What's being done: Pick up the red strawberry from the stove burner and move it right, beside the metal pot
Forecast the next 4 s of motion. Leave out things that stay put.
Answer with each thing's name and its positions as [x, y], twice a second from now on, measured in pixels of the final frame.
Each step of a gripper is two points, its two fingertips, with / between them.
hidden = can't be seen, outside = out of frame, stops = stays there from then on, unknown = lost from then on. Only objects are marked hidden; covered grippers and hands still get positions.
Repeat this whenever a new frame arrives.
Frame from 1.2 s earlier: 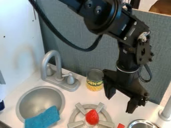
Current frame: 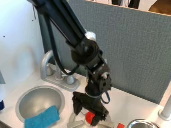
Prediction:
red strawberry: [92, 117] [91, 117] [90, 118] [89, 116] [104, 108] [131, 102] [134, 104] [132, 106] [131, 108]
black robot gripper: [77, 115]/[93, 126] [79, 117]/[94, 127] [80, 119]/[94, 127] [80, 119]/[94, 126] [94, 112]/[109, 120] [121, 105]/[137, 113] [124, 106]/[139, 114] [122, 108]/[137, 116] [121, 109]/[136, 118]

